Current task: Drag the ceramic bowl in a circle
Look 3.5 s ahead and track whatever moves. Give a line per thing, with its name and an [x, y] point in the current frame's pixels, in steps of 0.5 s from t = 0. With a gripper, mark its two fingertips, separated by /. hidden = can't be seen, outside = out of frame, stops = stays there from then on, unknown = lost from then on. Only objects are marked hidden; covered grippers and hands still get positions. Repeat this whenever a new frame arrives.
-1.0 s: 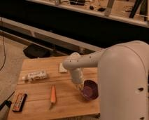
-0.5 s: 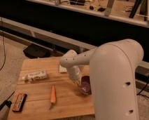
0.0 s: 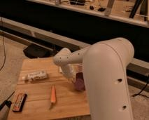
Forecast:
purple ceramic bowl: [82, 82] [75, 83] [73, 88] [75, 94] [77, 93] stops
robot gripper: [73, 83]/[75, 82] [66, 85]/[68, 84] [63, 91]/[65, 91] [64, 97]/[67, 96] [67, 96]/[69, 95] stops

